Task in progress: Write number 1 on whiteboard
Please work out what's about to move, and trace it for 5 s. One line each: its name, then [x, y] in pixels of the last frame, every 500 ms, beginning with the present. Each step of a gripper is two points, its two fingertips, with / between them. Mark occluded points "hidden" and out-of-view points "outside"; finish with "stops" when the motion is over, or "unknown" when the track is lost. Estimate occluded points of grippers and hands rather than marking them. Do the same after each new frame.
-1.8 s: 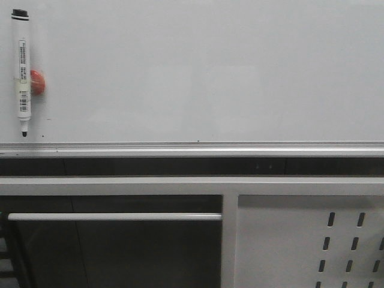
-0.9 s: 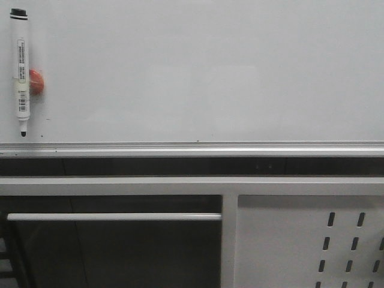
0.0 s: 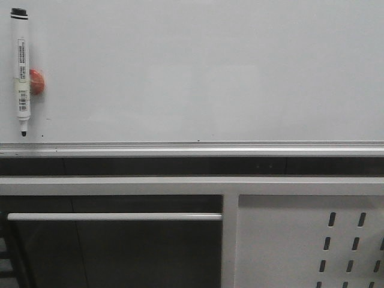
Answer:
robot's left gripper: outside outside outside outside outside outside outside outside/[7, 117] outside outside/[18, 97] [14, 95]/[37, 99]

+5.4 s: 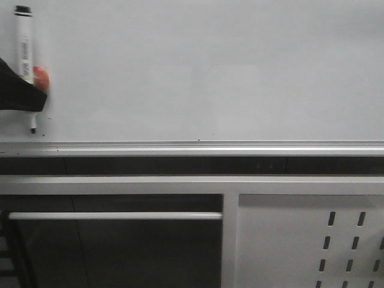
white marker with red magnet: [28, 70] [19, 32] [6, 11] [33, 16] [86, 32] [141, 63] [184, 77] [225, 61] [266, 35] [265, 31] [265, 27]
robot's left gripper: [34, 96]/[40, 97] [36, 66]/[40, 67] [1, 51]/[1, 55] [20, 73]/[16, 78] [88, 78]/[86, 82] [114, 129]/[110, 134] [150, 117]/[147, 122] [174, 124]/[171, 128] [232, 96]/[232, 100] [239, 75]/[238, 79] [230, 78]/[230, 82]

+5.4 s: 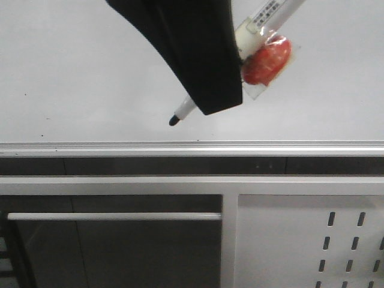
white marker with red magnet: [265, 24] [274, 23] [275, 3] [318, 2] [319, 3] [333, 2] [373, 20] [350, 9] [313, 3] hidden hidden
robot's left gripper: [222, 70]/[222, 91] outside outside stops

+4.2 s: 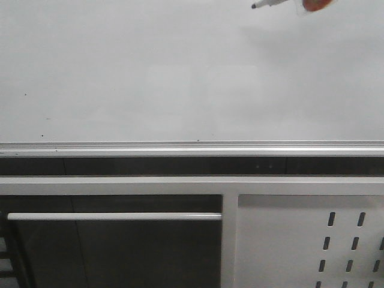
white marker with red magnet: [303, 1] hidden hidden hidden [269, 21] [262, 49] [209, 76] [167, 74] [167, 76] [190, 85] [189, 78]
robot's left gripper: outside outside outside outside outside outside outside outside [36, 75]/[32, 128] [122, 77]/[126, 124] [147, 69]/[155, 117]
robot's right gripper: outside outside outside outside outside outside outside outside outside [226, 9]/[234, 9] outside/[234, 0]

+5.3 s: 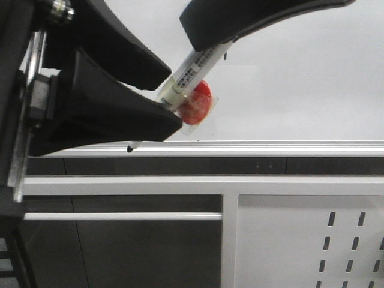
white marker with red magnet: [189, 77] [189, 76] [190, 73] [192, 68] [190, 58] [186, 41] [172, 17] [147, 10] [118, 18] [89, 25] [80, 37]
robot's left gripper: [157, 86]/[163, 125] [157, 98]/[163, 125] [156, 96]/[161, 106] [157, 96]/[161, 104] [160, 87]/[164, 93] [159, 87]/[164, 93] [158, 34]/[164, 35] outside [80, 17]/[86, 17] [75, 51]/[81, 51] [90, 83]/[97, 83]

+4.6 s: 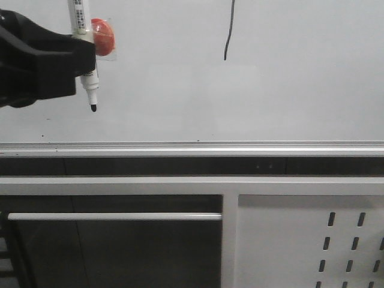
white marker with red magnet: [83, 26] [79, 39] [77, 50] [84, 52] [91, 51] [95, 46] [97, 53] [98, 69] [103, 68] stops
robot's left gripper: [78, 57]/[84, 57] [92, 80]/[98, 80] [73, 78]/[79, 77] [77, 77]/[84, 77] [83, 71]/[89, 71] [89, 77]/[95, 77] [103, 81]/[109, 80] [94, 105]/[99, 104] [105, 94]/[110, 93] [105, 94]/[111, 93] [104, 91]/[109, 90]

